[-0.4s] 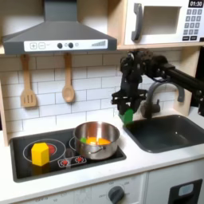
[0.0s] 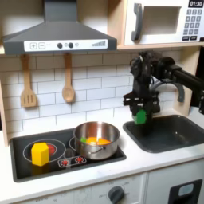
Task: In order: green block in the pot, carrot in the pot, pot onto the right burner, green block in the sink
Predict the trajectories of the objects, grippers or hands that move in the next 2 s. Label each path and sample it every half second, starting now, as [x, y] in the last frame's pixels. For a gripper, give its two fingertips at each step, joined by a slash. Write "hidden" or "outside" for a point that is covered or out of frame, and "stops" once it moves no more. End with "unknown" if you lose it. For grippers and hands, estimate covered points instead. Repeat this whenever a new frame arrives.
green block: [140, 117] [150, 121] [160, 129] [163, 132] [150, 146]
gripper: [135, 112]/[143, 111] [145, 116]/[153, 115] [158, 124]/[165, 123] [158, 130]/[167, 129] [154, 126]/[169, 125]

